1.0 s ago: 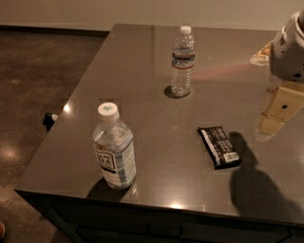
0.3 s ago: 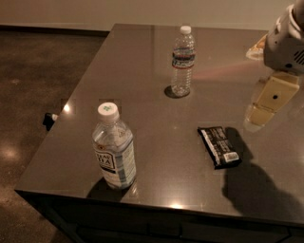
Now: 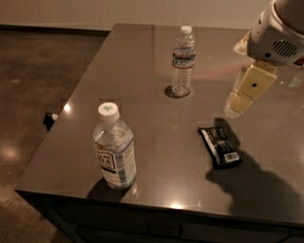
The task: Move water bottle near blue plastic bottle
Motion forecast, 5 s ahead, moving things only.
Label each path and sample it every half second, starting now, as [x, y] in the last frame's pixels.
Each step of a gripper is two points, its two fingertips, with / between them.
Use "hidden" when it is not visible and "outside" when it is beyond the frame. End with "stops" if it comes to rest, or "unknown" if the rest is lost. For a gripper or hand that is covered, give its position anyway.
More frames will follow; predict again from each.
clear ribbed water bottle: [183, 63] [183, 63] [183, 63] [183, 63] [183, 63] [182, 63] [179, 62] [177, 61] [167, 64] [157, 75] [151, 84]
robot gripper: [231, 115]/[235, 49] [204, 92]/[222, 41] [191, 76]/[219, 37] [179, 69]/[207, 35] [170, 62]/[196, 34] [164, 57]/[188, 33] [164, 53]/[182, 32] [164, 49]/[177, 32] [155, 53]/[164, 37] [145, 68]/[149, 47] [140, 79]/[140, 56]

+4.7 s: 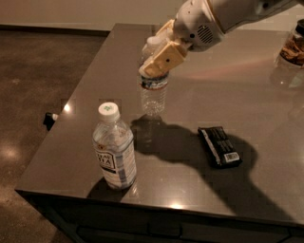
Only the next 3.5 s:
clear ribbed water bottle: [153, 78] [150, 86] [149, 95] [150, 105] [151, 115] [149, 119] [147, 123] [146, 126]
robot gripper: [142, 73]/[144, 51] [140, 83]/[138, 58] [140, 92]/[136, 67] [141, 102]/[137, 76] [143, 111]/[138, 85] [141, 117]/[136, 89] [139, 123]/[134, 93] [138, 127]/[133, 95]

